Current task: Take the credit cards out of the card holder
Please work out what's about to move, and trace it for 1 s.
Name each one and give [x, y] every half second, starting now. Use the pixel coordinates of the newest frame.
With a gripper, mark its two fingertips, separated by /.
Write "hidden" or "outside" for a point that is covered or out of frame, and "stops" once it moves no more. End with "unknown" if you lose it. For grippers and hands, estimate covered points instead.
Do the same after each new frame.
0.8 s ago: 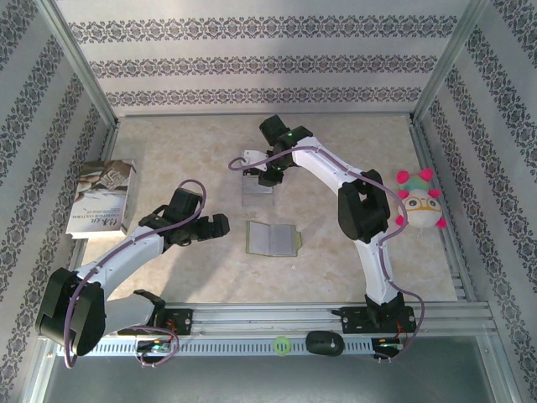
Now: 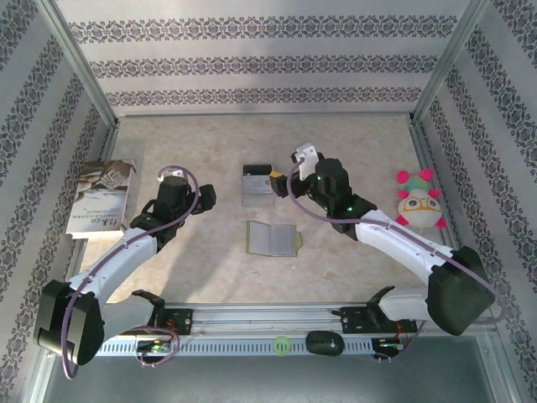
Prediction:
robot's left gripper: [180, 197]/[208, 191] [153, 189]/[183, 184] [151, 191]/[180, 190]
robot's right gripper: [274, 172]/[301, 158] [323, 169]/[355, 172] [364, 172]/[397, 181]

